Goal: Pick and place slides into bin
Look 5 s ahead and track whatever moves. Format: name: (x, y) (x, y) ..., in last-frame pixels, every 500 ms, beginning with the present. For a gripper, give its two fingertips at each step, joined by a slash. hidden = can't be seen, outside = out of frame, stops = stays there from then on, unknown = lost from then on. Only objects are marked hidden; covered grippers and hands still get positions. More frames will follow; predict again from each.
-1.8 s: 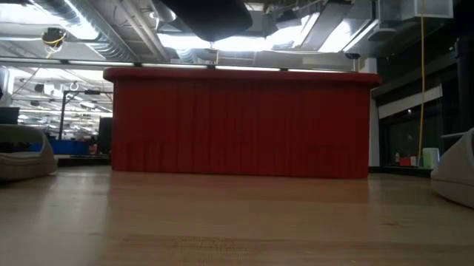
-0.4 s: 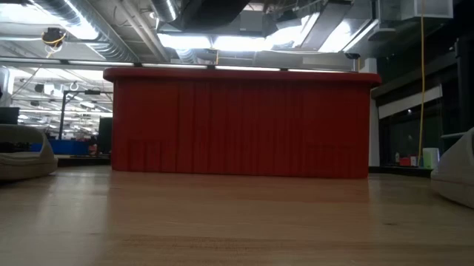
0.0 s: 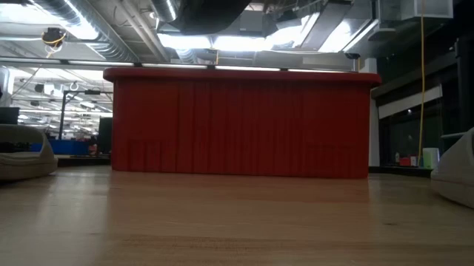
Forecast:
black slide sandal: (213, 12) (218, 13) (228, 13) (248, 27) (259, 47) (255, 66) (254, 83) (250, 84) hidden hidden hidden
black robot gripper: outside outside outside outside (256, 38)/(265, 41) (253, 62)/(263, 64) (255, 79)/(264, 81) (250, 81)/(260, 83) (264, 97)/(274, 99) (273, 112)/(283, 115) (279, 124)/(289, 126)

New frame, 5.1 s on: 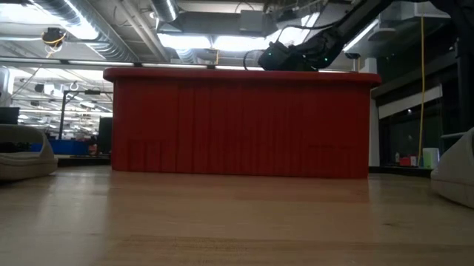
black robot gripper: (280, 126)/(290, 128) (281, 127)/(291, 130) (282, 128)/(292, 130) (283, 128)/(292, 131) (283, 129)/(293, 131) (282, 131)/(295, 133) (278, 134)/(301, 137) stops

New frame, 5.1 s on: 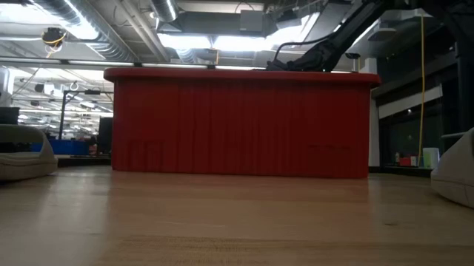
black robot gripper: (277, 137)/(302, 140) (278, 118)/(303, 120) (277, 112)/(302, 114) (276, 105)/(301, 108) (279, 102)/(304, 105) (279, 111)/(304, 113) (277, 118)/(301, 120) (275, 125)/(298, 127) (275, 127)/(297, 129) (276, 127)/(298, 130) (275, 131)/(297, 133)

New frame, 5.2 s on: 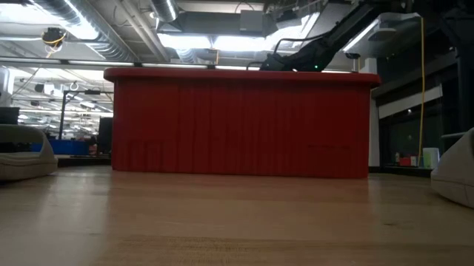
black robot gripper: (274, 133)/(296, 135) (274, 133)/(296, 135) (273, 132)/(295, 134) (270, 126)/(293, 128) (267, 121)/(291, 123) (265, 118)/(290, 120) (265, 115)/(291, 117) (264, 115)/(291, 117) (263, 114)/(290, 116) (261, 107)/(287, 110) (259, 86)/(280, 94)

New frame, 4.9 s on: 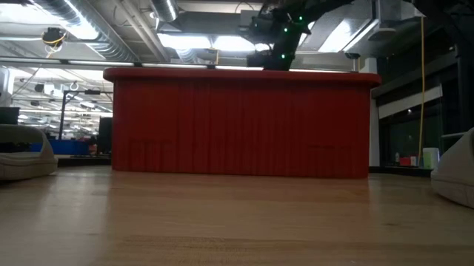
black robot gripper: (258, 92)/(281, 98) (261, 63)/(273, 62) (264, 43)/(273, 37) (270, 31)/(280, 28) (273, 24)/(284, 22) outside outside outside outside outside outside

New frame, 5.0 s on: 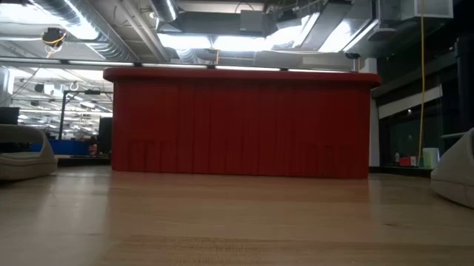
beige slide sandal: (458, 171) (458, 171) (459, 170) (462, 169) (457, 166) (444, 117) (402, 66) (328, 38) (263, 31) (234, 29) (221, 27)

